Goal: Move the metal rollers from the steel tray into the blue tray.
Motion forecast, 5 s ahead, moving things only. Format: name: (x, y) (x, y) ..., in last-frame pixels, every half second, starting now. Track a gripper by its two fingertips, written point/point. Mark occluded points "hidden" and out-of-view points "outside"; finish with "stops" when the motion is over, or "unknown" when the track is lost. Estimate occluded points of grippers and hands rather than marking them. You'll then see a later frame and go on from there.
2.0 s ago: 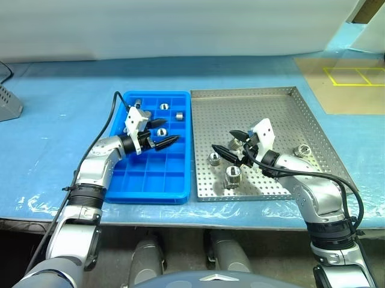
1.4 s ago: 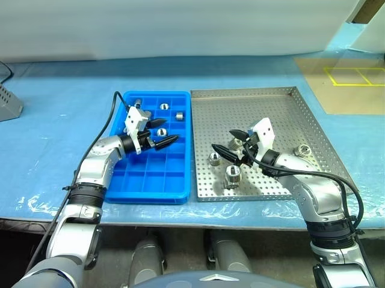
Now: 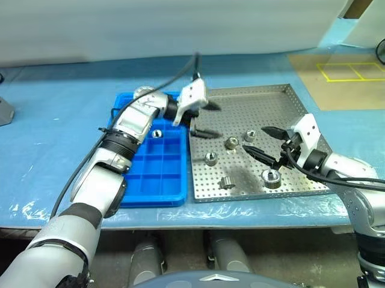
metal roller: (211, 159) (208, 158) (202, 157) (203, 158) (202, 153) (188, 127) (155, 125) (136, 138) (135, 149) (126, 153) (122, 148)
metal roller: (227, 182) (225, 181) (220, 179) (218, 179) (217, 178) (218, 178) (234, 183) (245, 187) stops
large metal roller: (272, 179) (271, 186) (270, 187) (269, 183) (267, 183) (255, 177) (226, 167) (208, 163) (211, 169) stops
metal roller: (232, 143) (228, 141) (221, 140) (219, 140) (217, 139) (218, 139) (229, 142) hidden hidden hidden hidden
metal roller: (250, 136) (246, 134) (238, 131) (236, 131) (234, 130) (235, 130) hidden hidden hidden hidden hidden
metal roller: hidden hidden (285, 140) (281, 139) (279, 138) hidden hidden (324, 163) (322, 161) stops
left gripper: (221, 136)/(221, 109) (211, 159)/(216, 140) (200, 167)/(210, 150) (200, 165)/(206, 152) (198, 160)/(204, 148) (187, 136)/(192, 123) (157, 133)/(156, 121) (139, 146)/(136, 135) (139, 158)/(135, 147) (129, 161)/(124, 150) (125, 157)/(117, 148)
right gripper: (242, 146)/(261, 128) (245, 150)/(267, 136) (247, 151)/(269, 137) (246, 148)/(268, 134) (244, 149)/(266, 134) (225, 144)/(242, 124) (189, 144)/(198, 120) (171, 144)/(176, 120) (175, 151)/(180, 128) stops

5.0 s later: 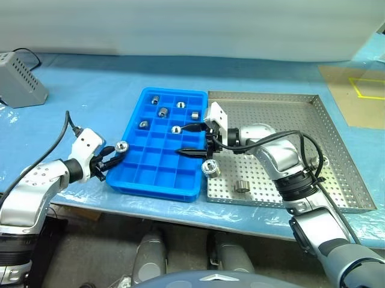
metal roller: (122, 148) (123, 147) (124, 145) (133, 150) (136, 154) (137, 154) hidden (114, 166) (111, 169) (108, 172) (97, 173)
metal roller: (242, 187) (243, 187) (242, 187) (242, 187) (243, 187) (240, 186) (231, 182) (225, 179) (223, 176) (220, 173) (205, 140)
large metal roller: (211, 169) (212, 170) (213, 171) (214, 171) (228, 169) (261, 175) (279, 196) (279, 207) (278, 209) (275, 210) (270, 193)
metal roller: hidden hidden hidden hidden hidden hidden (235, 143) (228, 141) (225, 141) (223, 140) (219, 140)
metal roller: hidden hidden hidden hidden hidden hidden (254, 137) (246, 134) (242, 133) (239, 133) (236, 131)
metal roller: (321, 161) (322, 162) (319, 161) (319, 161) (319, 161) hidden hidden (291, 144) (288, 143) (284, 142) (280, 139)
left gripper: (125, 157)/(117, 148) (126, 156)/(118, 147) (127, 154)/(120, 145) (134, 157)/(125, 146) (148, 145)/(136, 130) (188, 144)/(181, 126) (223, 175)/(222, 155) (229, 183)/(228, 165) (227, 182)/(226, 167) (224, 181)/(223, 167) (208, 145)/(206, 134)
right gripper: (175, 151)/(180, 128) (178, 152)/(183, 129) (178, 153)/(184, 130) (180, 153)/(185, 130) (193, 149)/(201, 127) (224, 149)/(236, 128) (243, 163)/(259, 144) (245, 171)/(264, 154) (244, 173)/(263, 155) (242, 174)/(259, 156) (233, 160)/(250, 139)

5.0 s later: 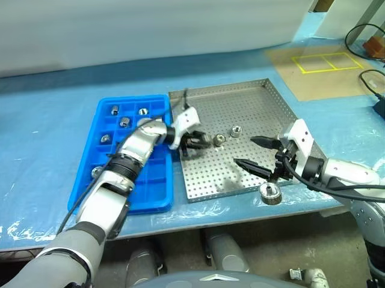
metal roller: (97, 173) (118, 160) (136, 151) (132, 152) (131, 152) hidden (112, 161) stops
metal roller: (205, 140) (163, 122) (146, 134) (150, 136) (152, 139) hidden hidden hidden (132, 145) stops
large metal roller: (270, 193) (237, 174) (219, 174) (225, 175) (230, 174) (266, 165) (274, 159) (262, 145) (250, 136) (245, 135) (243, 138)
metal roller: (219, 140) (235, 144) hidden (250, 148) hidden (248, 147) (236, 142) (232, 141) stops
metal roller: (236, 131) hidden hidden hidden hidden (270, 140) (254, 136) (250, 134) hidden hidden hidden
metal roller: (280, 139) hidden (326, 163) (323, 161) hidden (316, 158) hidden (295, 146) stops
left gripper: (208, 145)/(206, 134) (170, 127)/(167, 118) (153, 139)/(148, 130) (157, 139)/(151, 131) (165, 136)/(155, 124) (207, 126)/(199, 113) (235, 152)/(232, 136) (242, 153)/(239, 141) (251, 142)/(248, 137) (252, 137)/(249, 134) (250, 133)/(247, 130)
right gripper: (233, 160)/(250, 139) (199, 151)/(209, 129) (182, 157)/(186, 133) (188, 157)/(192, 134) (194, 154)/(200, 132) (232, 140)/(244, 121) (249, 129)/(269, 114) (244, 114)/(268, 99) (232, 104)/(255, 86) (226, 103)/(250, 84) (223, 107)/(245, 88)

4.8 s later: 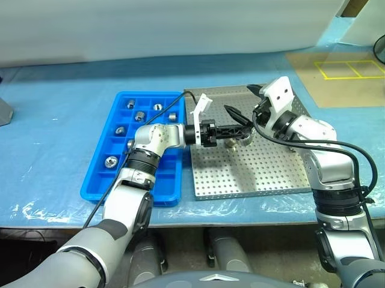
metal roller: (111, 162) (111, 162) (111, 162) (111, 162) (115, 159) (124, 155) (126, 154) (126, 154) (128, 153) (128, 153) (116, 160)
metal roller: (132, 145) (132, 145) (132, 145) (132, 145) (137, 143) (145, 140) (148, 139) (148, 139) (149, 139) (149, 139) (137, 143)
large metal roller: (244, 137) (241, 140) (236, 139) (207, 129) (176, 127) (148, 143) (136, 166) (136, 176) (139, 178) (138, 178) hidden
metal roller: hidden (249, 134) (249, 134) (249, 134) (249, 134) hidden hidden hidden hidden hidden (256, 136)
left gripper: (251, 130)/(248, 128) (249, 137)/(246, 133) (245, 137)/(242, 133) (216, 129)/(212, 122) (184, 127)/(180, 119) (156, 144)/(152, 134) (143, 167)/(140, 157) (140, 174)/(135, 162) (149, 158)/(142, 142) (189, 135)/(181, 118) (234, 141)/(226, 125)
right gripper: (224, 106)/(247, 86) (221, 110)/(243, 91) (218, 111)/(238, 92) (219, 116)/(238, 97) (211, 133)/(225, 111) (198, 157)/(204, 131) (197, 161)/(200, 135) (197, 163)/(200, 136) (199, 161)/(203, 135) (219, 156)/(226, 132) (247, 157)/(261, 135)

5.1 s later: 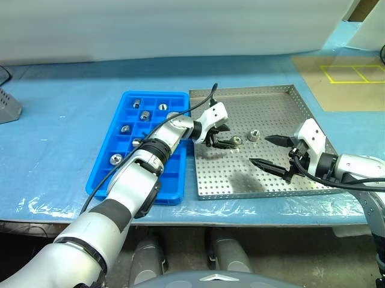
metal roller: (116, 160) hidden hidden (113, 160) (113, 160) (117, 158) (125, 154) (127, 153) (123, 154) (121, 156) (118, 157)
metal roller: (137, 143) hidden hidden hidden hidden hidden (147, 139) (148, 139) (144, 140) (142, 140) (139, 141)
large metal roller: hidden hidden (128, 186) (128, 185) (129, 184) (132, 181) (138, 178) (141, 177) (137, 178) (135, 179) (133, 180)
metal roller: (236, 142) (228, 140) (229, 140) (232, 140) (233, 141) (216, 140) (187, 141) (182, 142) (180, 144) (177, 144) (174, 143)
metal roller: (254, 135) (245, 132) hidden hidden hidden hidden (266, 139) (267, 139) (262, 138) (260, 136) (256, 135)
metal roller: hidden (288, 141) (294, 144) (298, 145) (297, 145) (302, 148) (312, 154) (314, 155) (308, 153) hidden (303, 148)
left gripper: (238, 145)/(230, 130) (226, 138)/(220, 122) (200, 146)/(195, 129) (192, 144)/(186, 127) (188, 145)/(181, 127) (173, 141)/(166, 124) (154, 135)/(145, 119) (154, 136)/(146, 119) (170, 136)/(162, 119) (174, 137)/(165, 120) (174, 137)/(165, 121)
right gripper: (249, 159)/(264, 138) (230, 156)/(245, 137) (218, 146)/(234, 130) (217, 144)/(234, 131) (223, 144)/(238, 136) (208, 144)/(220, 135) (179, 147)/(188, 136) (180, 138)/(188, 123) (237, 123)/(252, 113) (250, 131)/(267, 123) (248, 137)/(263, 130)

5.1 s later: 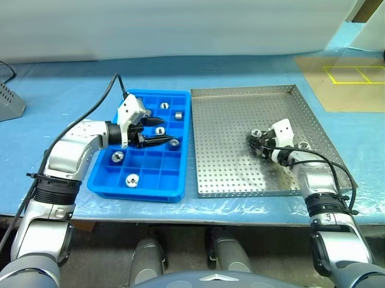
metal roller: (117, 157) (116, 158) (121, 155) (130, 152) (131, 151) hidden (119, 157) (119, 157) (119, 157) (121, 156) (123, 155)
metal roller: (138, 142) (137, 142) (143, 141) (151, 138) (151, 138) (149, 139) hidden hidden hidden hidden (145, 139)
large metal roller: (132, 181) (131, 181) (135, 179) (142, 176) (142, 176) (139, 177) (132, 180) (131, 181) (131, 180) (133, 180) (135, 178)
metal roller: (174, 143) (173, 143) (178, 143) (186, 143) (186, 143) (185, 143) (176, 143) (175, 143) (175, 143) (177, 143) (180, 143)
metal roller: (256, 134) (239, 125) (211, 136) (187, 161) (179, 177) (176, 182) (169, 180) (168, 180) (169, 180) (170, 180) (173, 180)
metal roller: (303, 148) hidden hidden (321, 161) (319, 160) (316, 158) (304, 150) (302, 149) (292, 147) (245, 135) (199, 128)
left gripper: (174, 137)/(165, 121) (166, 136)/(159, 120) (161, 149)/(153, 131) (158, 174)/(151, 154) (163, 172)/(157, 151) (178, 158)/(173, 139) (184, 158)/(181, 140) (183, 159)/(180, 141) (179, 157)/(175, 139) (159, 145)/(153, 127) (140, 140)/(133, 121)
right gripper: (248, 137)/(262, 131) (231, 129)/(244, 121) (205, 142)/(214, 131) (184, 170)/(188, 155) (200, 162)/(201, 147) (256, 115)/(269, 105) (289, 132)/(305, 125) (292, 144)/(307, 139) (279, 146)/(292, 140) (233, 138)/(241, 129) (188, 134)/(189, 122)

